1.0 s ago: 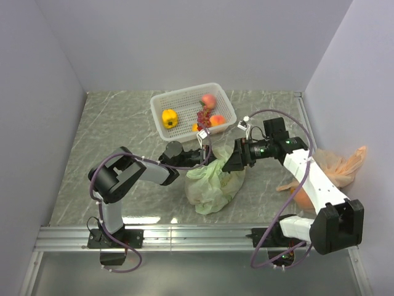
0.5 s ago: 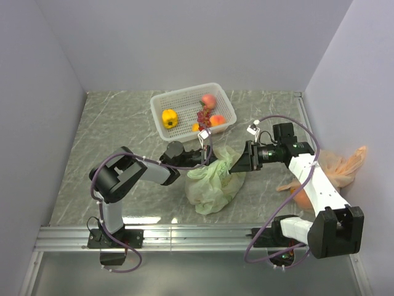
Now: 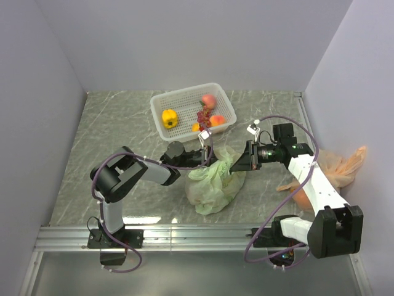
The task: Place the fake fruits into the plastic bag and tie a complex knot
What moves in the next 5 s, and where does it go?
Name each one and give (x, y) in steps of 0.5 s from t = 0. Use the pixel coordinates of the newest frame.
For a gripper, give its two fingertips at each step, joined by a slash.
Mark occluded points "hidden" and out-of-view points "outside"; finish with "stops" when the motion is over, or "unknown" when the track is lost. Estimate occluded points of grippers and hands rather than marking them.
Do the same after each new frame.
light green plastic bag with fruit: (215, 181) (215, 181) (217, 181) (218, 181) (221, 182) (220, 177) (217, 181) (216, 182) (218, 180) (219, 169) (220, 164)
robot's left gripper: (231, 173)/(231, 173) (221, 165)/(221, 166) (193, 150)/(194, 165) (199, 174)/(199, 186) (187, 177)/(187, 177) (170, 169)/(170, 169) (171, 166)/(175, 184) (176, 156)/(178, 179) (184, 170)/(184, 171) (178, 156)/(178, 156) (174, 156)/(174, 156)
robot's right gripper: (231, 169)/(231, 169) (232, 168)/(232, 168) (234, 167)/(234, 167) (235, 166)/(235, 166) (243, 169)/(243, 169) (255, 161)/(255, 161) (248, 172)/(255, 161) (243, 180)/(248, 163) (245, 171)/(245, 171) (252, 159)/(252, 159) (259, 159)/(259, 159)

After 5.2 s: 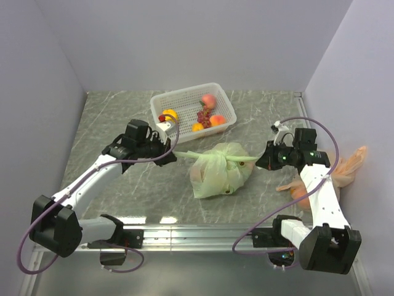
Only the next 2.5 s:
light green plastic bag with fruit: (220, 170) (213, 178) (212, 174) stops
robot's left gripper: (174, 158)/(174, 158) (168, 162)/(168, 162) (166, 158)/(167, 158) (162, 140)/(177, 150) (136, 125)/(154, 126) (133, 143)/(151, 141)
robot's right gripper: (259, 163)/(259, 163) (251, 170)/(251, 170) (248, 168)/(248, 168) (244, 159)/(257, 150) (259, 140)/(273, 143) (255, 155)/(269, 157)

